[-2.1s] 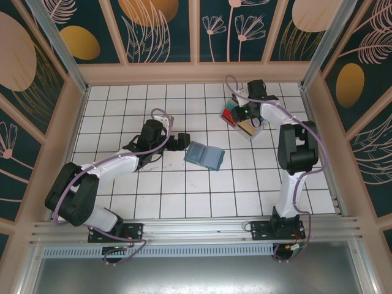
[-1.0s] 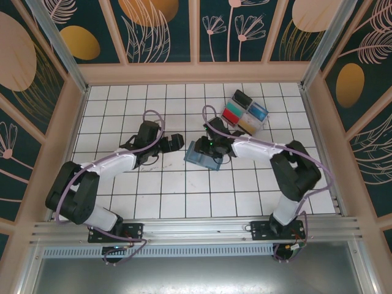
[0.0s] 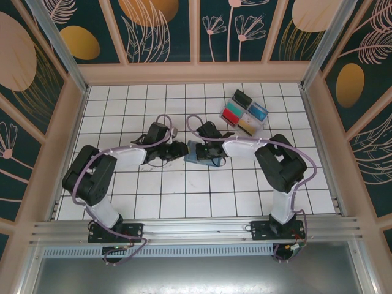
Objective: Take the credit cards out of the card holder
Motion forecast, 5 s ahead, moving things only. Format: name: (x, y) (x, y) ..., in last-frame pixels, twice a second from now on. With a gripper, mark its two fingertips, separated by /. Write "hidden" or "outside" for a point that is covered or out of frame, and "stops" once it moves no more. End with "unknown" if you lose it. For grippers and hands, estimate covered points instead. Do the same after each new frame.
robot's left gripper: (186, 153)/(190, 151) (188, 154)/(192, 152) (188, 154)/(192, 152) (190, 152)/(192, 151) (192, 151)/(192, 151) (194, 150)/(197, 149) (200, 151)/(202, 150) (200, 151)/(205, 149) (184, 146)/(191, 145) (199, 155)/(202, 154) (203, 152)/(206, 151)
robot's right gripper: (199, 153)/(200, 153) (199, 155)/(199, 154) (199, 155)/(199, 154) (199, 155)/(199, 155) (199, 154)/(202, 154) (203, 153)/(209, 154) (206, 144)/(211, 147) (204, 144)/(210, 148) (208, 145)/(214, 148) (209, 151)/(212, 152) (209, 151)/(212, 152)

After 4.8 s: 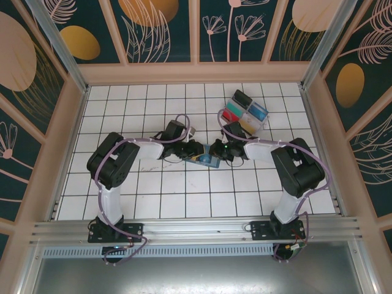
blue credit card: (206, 154) (206, 154) (206, 154) (202, 142) (198, 128) (205, 118) (224, 111) (244, 104) (259, 101) (263, 105) (260, 110)
robot's left gripper: (203, 153)/(206, 152) (200, 147)/(204, 146) (202, 152)/(205, 151) (201, 150)/(202, 150) (190, 131)/(191, 131) (194, 114)/(194, 114) (194, 113)/(194, 113) (167, 128)/(182, 120) (162, 130)/(179, 123) stops
robot's right gripper: (209, 151)/(211, 152) (209, 152)/(212, 152) (209, 151)/(211, 152) (209, 151)/(212, 152) (209, 137)/(215, 140) (206, 115)/(208, 118) (203, 110)/(203, 110) (238, 90)/(238, 90) (265, 100)/(266, 100) (266, 100)/(266, 100) (262, 105)/(264, 104)

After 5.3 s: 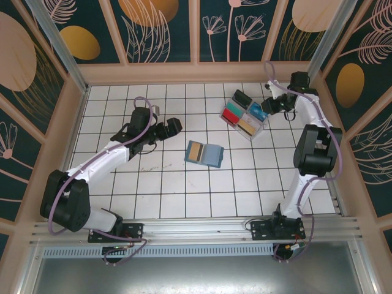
gold card with black stripe: (196, 152) (196, 152) (196, 152) (196, 152) (196, 152) (196, 152) (196, 152) (201, 153) (211, 142) (210, 124) (205, 116)
robot's left gripper: (163, 131)/(180, 124) (168, 137)/(182, 131) (181, 144)/(188, 141) (191, 145)/(193, 145) (191, 148)/(191, 148) (191, 148)/(191, 148) (190, 148)/(191, 148) (190, 148)/(191, 148) (189, 146)/(194, 144) (191, 117)/(198, 113) (200, 116)/(201, 115)
robot's right gripper: (262, 105)/(264, 103) (238, 100)/(244, 98) (203, 139)/(207, 141) (201, 149)/(203, 150) (200, 150)/(203, 152) (198, 150)/(201, 152) (200, 151)/(200, 151) (204, 150)/(205, 150) (216, 140)/(217, 140) (216, 120)/(216, 120) (211, 116)/(211, 116)

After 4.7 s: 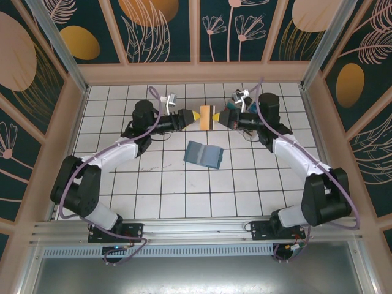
gold card with black stripe: (207, 118) (203, 115) (203, 111) (217, 109) (243, 118) (245, 124) (247, 128) stops
robot's left gripper: (196, 119)/(200, 115) (200, 113)/(200, 113) (199, 111)/(199, 111) (185, 121)/(193, 114) (164, 132)/(180, 125) (163, 133)/(180, 127) (164, 133)/(180, 127) (150, 131)/(168, 124) (97, 132)/(118, 119) (87, 147)/(107, 134) (96, 143)/(118, 135)
robot's right gripper: (214, 116)/(214, 116) (210, 114)/(210, 114) (205, 109)/(206, 109) (219, 99)/(220, 99) (243, 116)/(244, 116) (244, 121)/(245, 121) (245, 123)/(246, 121) (245, 113)/(252, 109) (279, 104)/(300, 106) (284, 136)/(305, 146) (272, 134)/(294, 140)

